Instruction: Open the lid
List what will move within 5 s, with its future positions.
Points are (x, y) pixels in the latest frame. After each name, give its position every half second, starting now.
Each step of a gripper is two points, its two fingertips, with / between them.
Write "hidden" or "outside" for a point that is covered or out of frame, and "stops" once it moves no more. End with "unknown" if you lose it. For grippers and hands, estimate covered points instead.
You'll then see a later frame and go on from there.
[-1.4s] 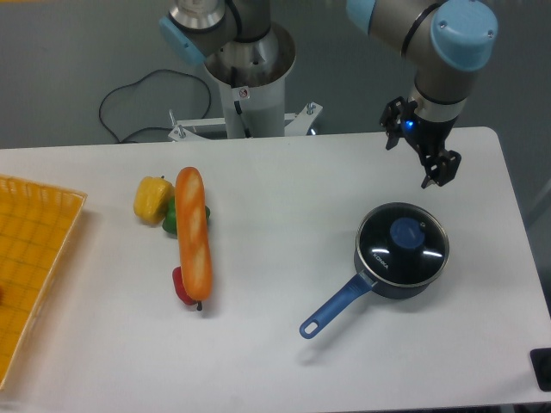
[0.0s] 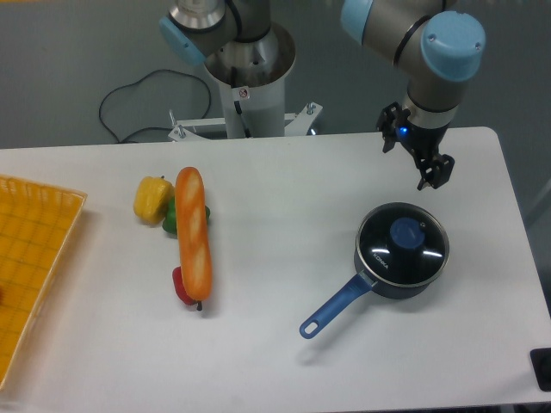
gripper: (420, 185)/(388, 151) (423, 187)/(390, 154) (425, 197)/(392, 163) (429, 224)/(396, 190) (421, 235)/(387, 203) (420, 234)/(385, 202) (422, 237)/(388, 205) (422, 237)/(388, 205) (421, 244)/(385, 212) (421, 249)/(386, 217) (425, 249)/(390, 217)

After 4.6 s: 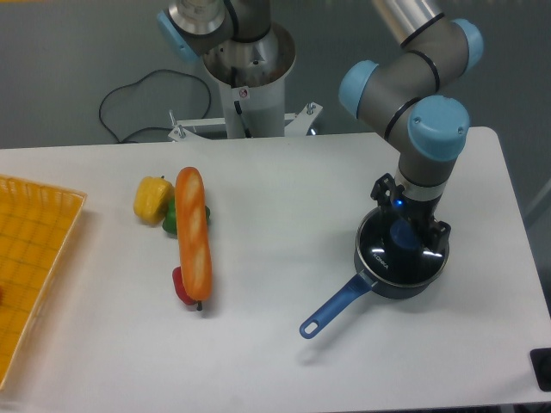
glass lid with blue knob: (402, 244) (402, 244) (402, 244) (402, 244) (402, 244) (400, 242) (399, 240) (401, 239) (402, 235) (396, 230) (389, 225)
gripper: (421, 250)/(385, 218) (426, 247)/(392, 214) (422, 249)/(388, 216) (418, 251)/(384, 218) (420, 247)/(387, 216) (415, 246)/(388, 220) (414, 245)/(390, 223) (415, 244)/(393, 223) (418, 239)/(395, 218) (412, 232)/(389, 210) (409, 226)/(387, 204)

